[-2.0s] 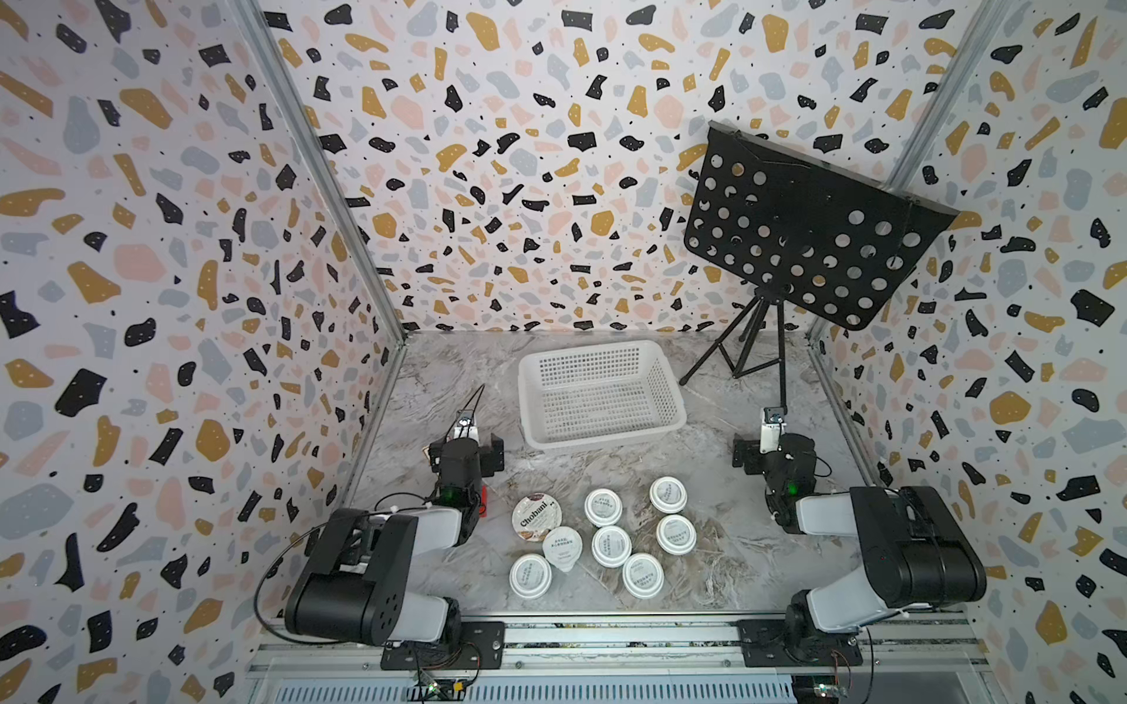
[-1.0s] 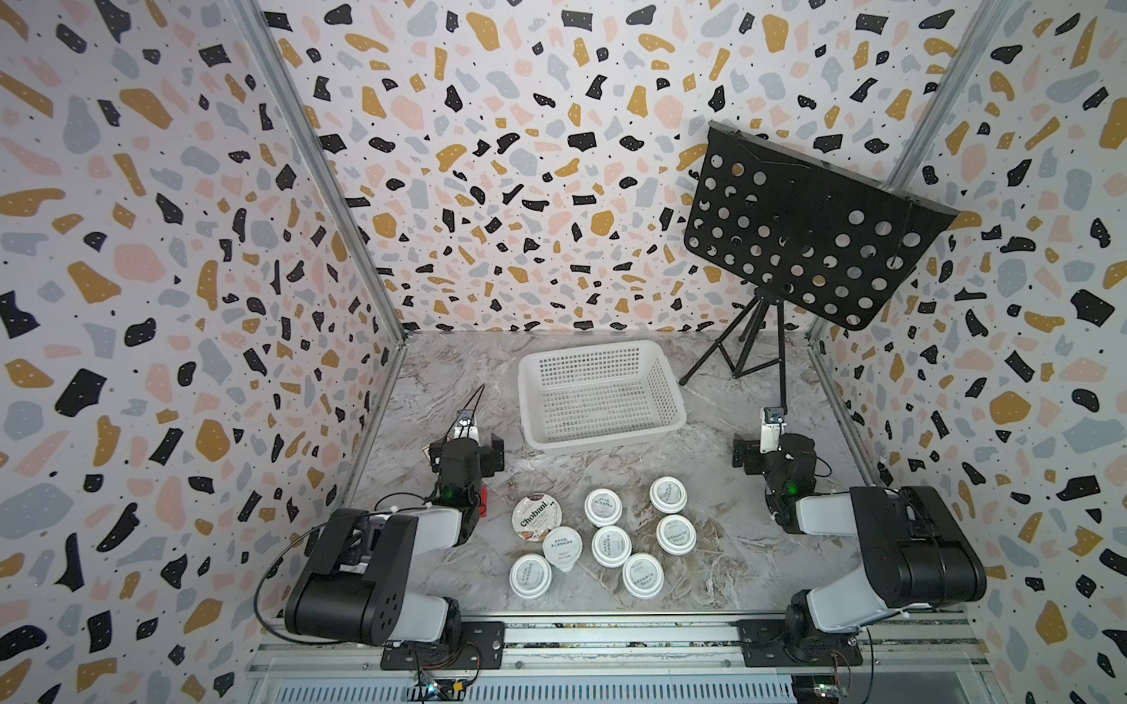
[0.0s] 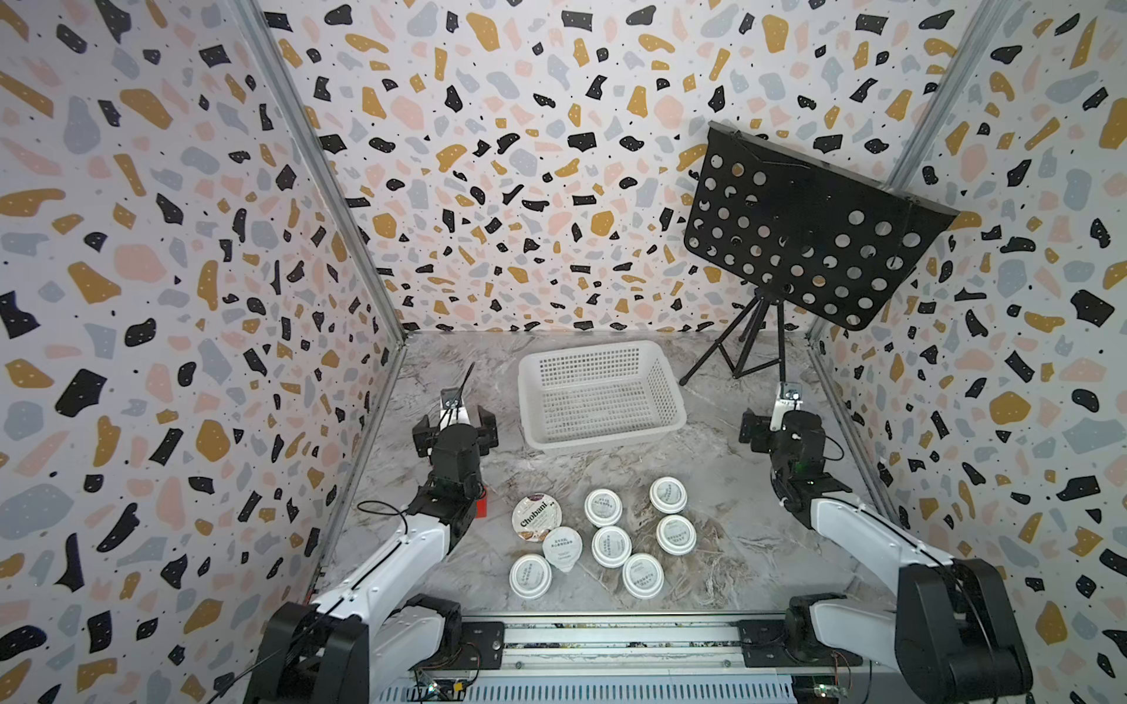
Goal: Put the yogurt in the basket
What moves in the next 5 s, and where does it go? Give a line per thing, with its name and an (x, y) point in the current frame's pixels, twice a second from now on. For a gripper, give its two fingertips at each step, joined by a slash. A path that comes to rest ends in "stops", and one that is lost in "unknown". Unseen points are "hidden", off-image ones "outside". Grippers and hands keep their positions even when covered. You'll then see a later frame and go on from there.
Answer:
left gripper: (428, 417)/(482, 408) (447, 408)/(498, 396) (491, 401)/(525, 396) (506, 401)/(528, 398) (520, 401)/(531, 399) (500, 404)/(528, 397) (480, 422)/(521, 413) (475, 435)/(518, 426) stops
right gripper: (747, 412)/(798, 417) (708, 410)/(754, 414) (676, 417)/(711, 412) (675, 424)/(710, 417) (673, 430)/(708, 423) (682, 442)/(721, 432) (676, 481)/(715, 463) (665, 503)/(702, 480) (656, 502)/(693, 482) (652, 499)/(688, 480) (648, 496)/(687, 478)

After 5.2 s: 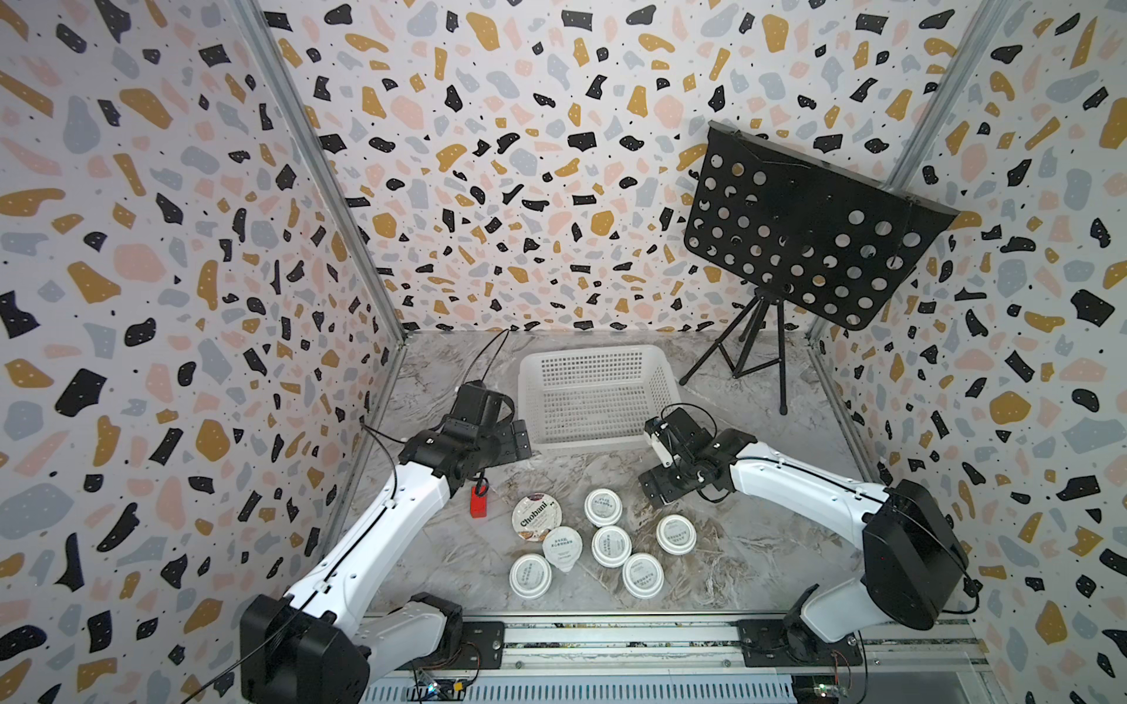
white-lidded yogurt cup: (667, 489) (667, 487) (667, 485) (666, 484) (666, 484) (666, 484) hidden hidden (637, 382) stops
right gripper: (646, 495)/(687, 477) (645, 494)/(686, 476) (645, 492)/(684, 476) (648, 491)/(681, 477) (649, 491)/(681, 477) (650, 470)/(681, 456) (648, 417)/(679, 403) (625, 387)/(655, 375) stops

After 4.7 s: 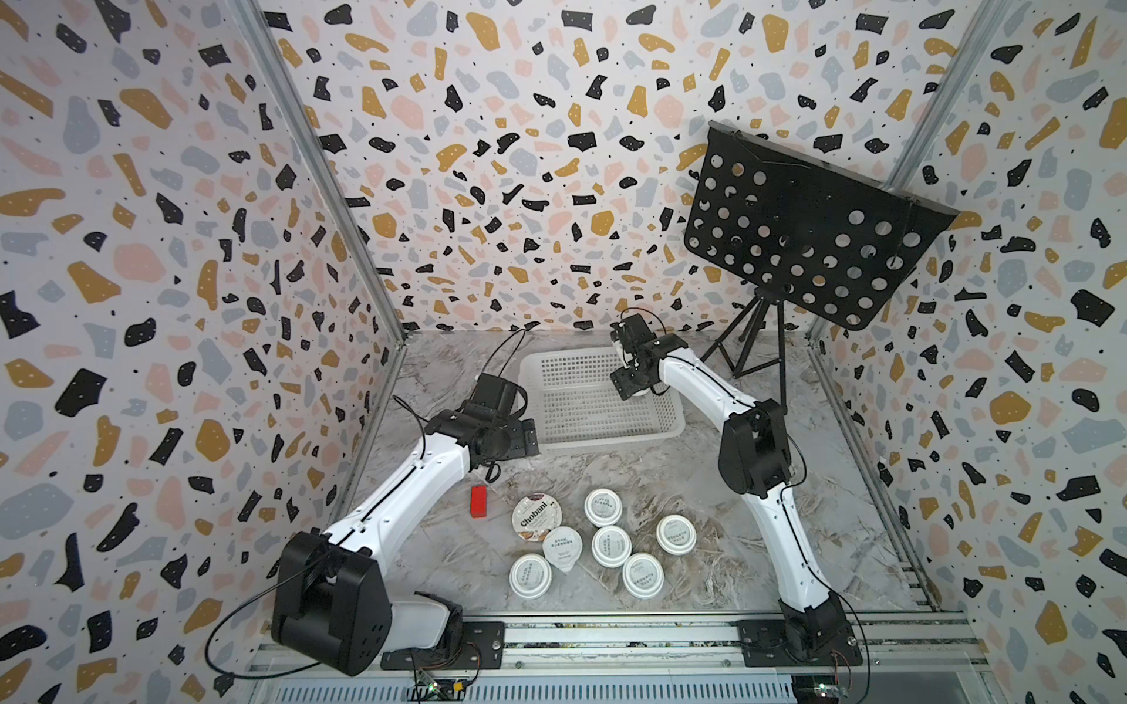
left gripper: (486, 433)/(527, 426) (486, 433)/(527, 426) (486, 433)/(527, 426) (486, 433)/(527, 426) (486, 433)/(527, 426) (486, 433)/(527, 426) (487, 433)/(529, 426) (497, 441)/(541, 436) stops
right gripper: (622, 389)/(652, 377) (619, 389)/(654, 377) (618, 388)/(655, 376) (618, 384)/(656, 372) (619, 383)/(658, 370) (620, 384)/(659, 370) (626, 382)/(665, 370) (661, 446)/(701, 431) (676, 502)/(716, 483) (670, 535)/(709, 515) (665, 541)/(704, 520)

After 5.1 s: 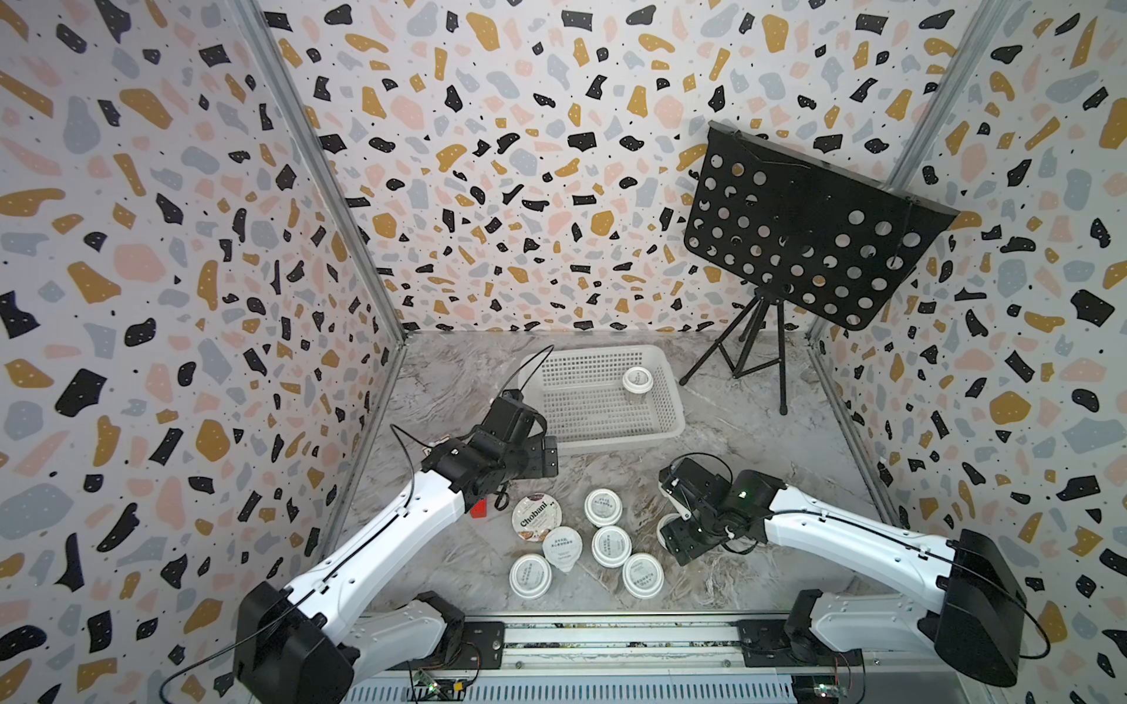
right gripper: (664, 540)/(703, 519) (666, 533)/(704, 512) (666, 527)/(705, 506) (661, 521)/(700, 501) (657, 523)/(697, 503) (657, 528)/(697, 507) (657, 528)/(697, 507) (660, 524)/(699, 505) (655, 493)/(696, 473) (657, 514)/(697, 495) (657, 520)/(698, 500)

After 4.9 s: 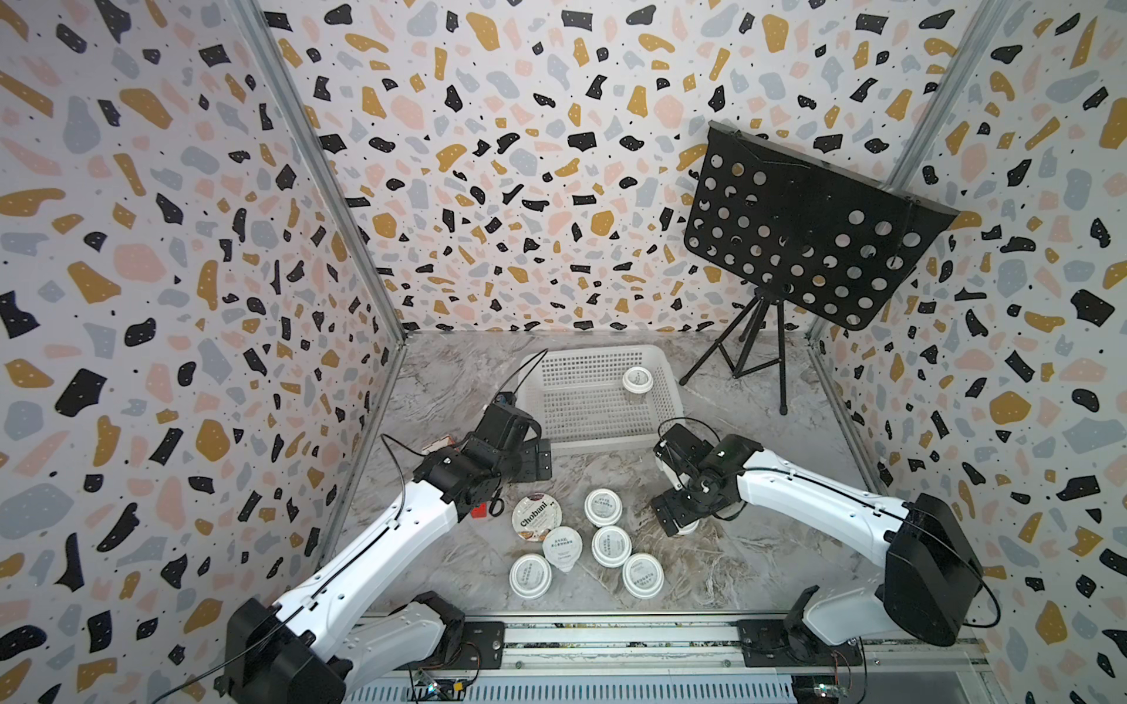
white-lidded yogurt cup: (680, 517) (680, 517) (680, 517) (680, 517) (680, 517) (684, 516) hidden hidden (650, 403) stops
right gripper: (657, 519)/(697, 500) (659, 523)/(699, 503) (661, 523)/(698, 504) (664, 523)/(696, 507) (666, 523)/(696, 507) (668, 523)/(698, 507) (662, 484)/(692, 470) (651, 427)/(681, 414) (634, 407)/(664, 396) stops

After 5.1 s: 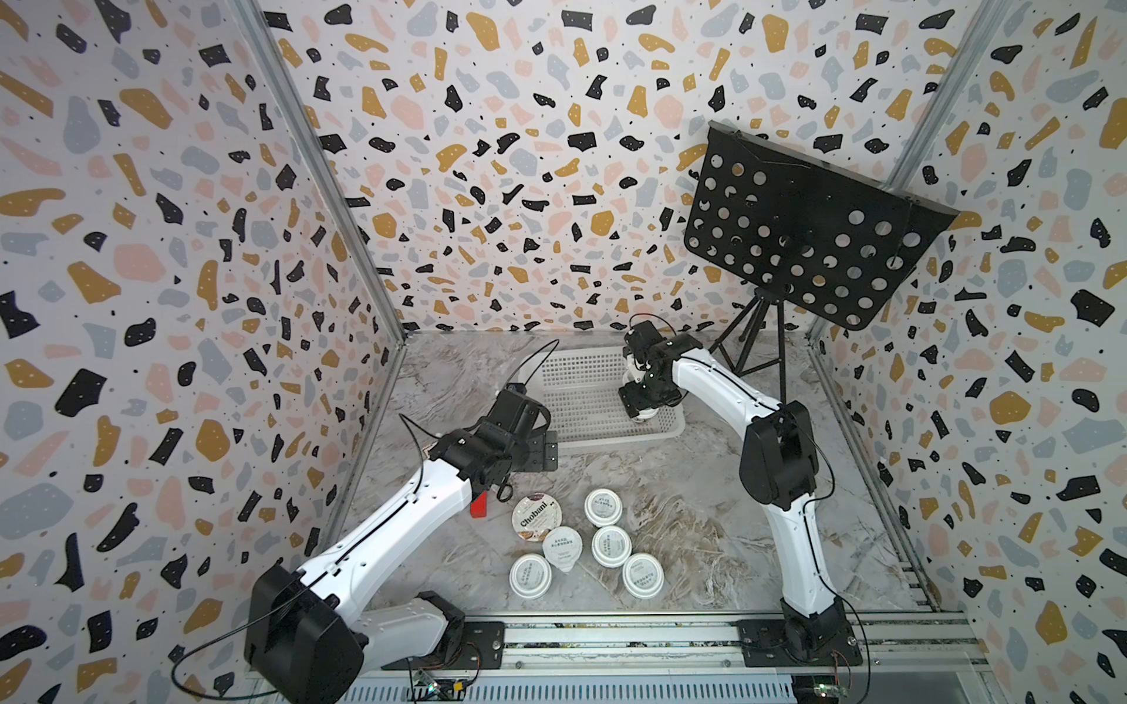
right gripper: (629, 408)/(659, 398) (625, 410)/(662, 396) (625, 409)/(662, 394) (630, 414)/(666, 400) (630, 412)/(666, 398) (630, 410)/(666, 396) (628, 409)/(665, 396) (633, 420)/(670, 406) (650, 449)/(687, 429) (647, 540)/(684, 516) (625, 588)/(664, 561)

